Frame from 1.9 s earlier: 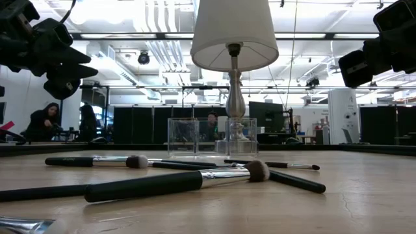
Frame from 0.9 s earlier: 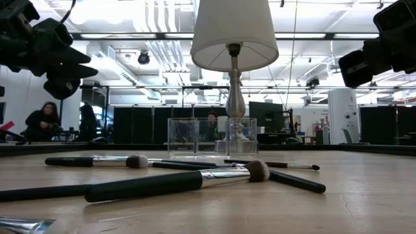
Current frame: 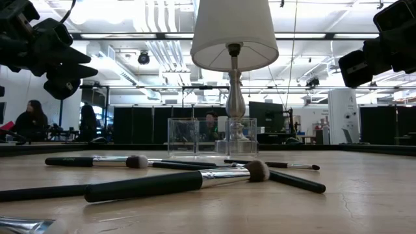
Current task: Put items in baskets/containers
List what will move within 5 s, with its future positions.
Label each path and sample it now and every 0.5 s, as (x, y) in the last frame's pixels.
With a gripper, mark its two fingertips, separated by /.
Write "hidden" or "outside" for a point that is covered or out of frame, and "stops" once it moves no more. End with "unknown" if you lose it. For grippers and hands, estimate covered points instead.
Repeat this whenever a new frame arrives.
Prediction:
robot's right gripper: (380, 38)/(367, 45) (380, 38)/(367, 45) (380, 38)/(367, 45) (380, 38)/(367, 45) (380, 38)/(367, 45) (380, 38)/(367, 45) (380, 38)/(367, 45) (380, 38)/(367, 45) (359, 27)/(353, 38) (329, 63)/(328, 74) (295, 110)/(303, 120)

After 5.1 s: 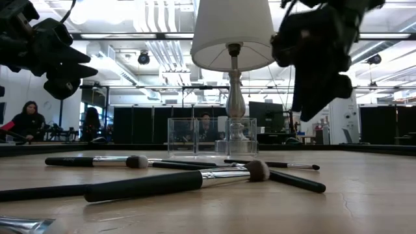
robot's left gripper: (94, 80)/(90, 70) (92, 81)/(91, 68) (98, 79)/(97, 67) (102, 85)/(101, 75) (131, 84)/(126, 80) (184, 102)/(178, 102) (220, 134)/(214, 137) (226, 137)/(226, 136) (230, 141)/(230, 141) (228, 154)/(228, 154) (231, 153)/(231, 153)
robot's right gripper: (295, 116)/(303, 123) (273, 141)/(282, 142) (278, 159)/(287, 161) (282, 174)/(288, 174) (294, 185)/(297, 184) (304, 189)/(305, 188) (304, 188)/(304, 188) (301, 186)/(302, 186) stops

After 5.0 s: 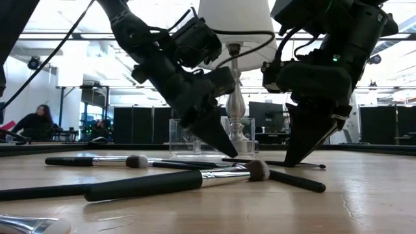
thin black makeup brush: (274, 163) (274, 163) (274, 163) (274, 163) (272, 162) (269, 161) (266, 161) (265, 161) (266, 161) (269, 160) (271, 159)
robot's left gripper: (231, 153)/(231, 153) (231, 145)/(230, 145) (229, 154)/(227, 155) (225, 168)/(224, 169) (221, 171)/(221, 171) (222, 163)/(222, 163) (220, 162)/(220, 162) (220, 162)/(220, 162) (220, 162)/(220, 162) (221, 161)/(221, 161) (225, 141)/(225, 141)
robot's right gripper: (299, 184)/(300, 184) (300, 184)/(300, 184) (300, 184)/(300, 184) (296, 179)/(296, 179) (292, 153)/(292, 152) (282, 117)/(286, 117) (301, 116)/(306, 118) (304, 153)/(304, 152) (293, 161)/(293, 158) (294, 174)/(293, 173) (297, 169)/(297, 169)

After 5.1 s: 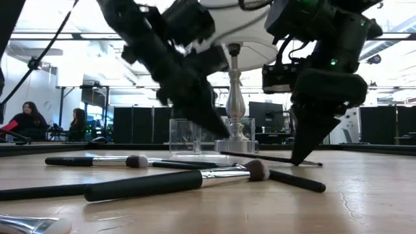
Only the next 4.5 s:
thin black makeup brush: (271, 159) (266, 78) (260, 55) (262, 60) (250, 75) (248, 86) (232, 97) (212, 107) (209, 118) (207, 129)
robot's left gripper: (225, 124)/(225, 124) (186, 56)/(186, 55) (162, 23)/(162, 23) (157, 22)/(156, 21) (145, 36)/(145, 35) (144, 37)/(144, 36) (143, 40)/(143, 39) (143, 41)/(142, 40) (143, 41)/(142, 40) (139, 33)/(138, 32)
robot's right gripper: (304, 165)/(303, 165) (283, 69)/(284, 70) (264, 51)/(264, 52) (280, 64)/(280, 64) (264, 71)/(263, 71) (257, 78)/(257, 78) (231, 89)/(230, 88) (227, 95)/(225, 94) (227, 86)/(219, 79) (205, 8)/(210, 15)

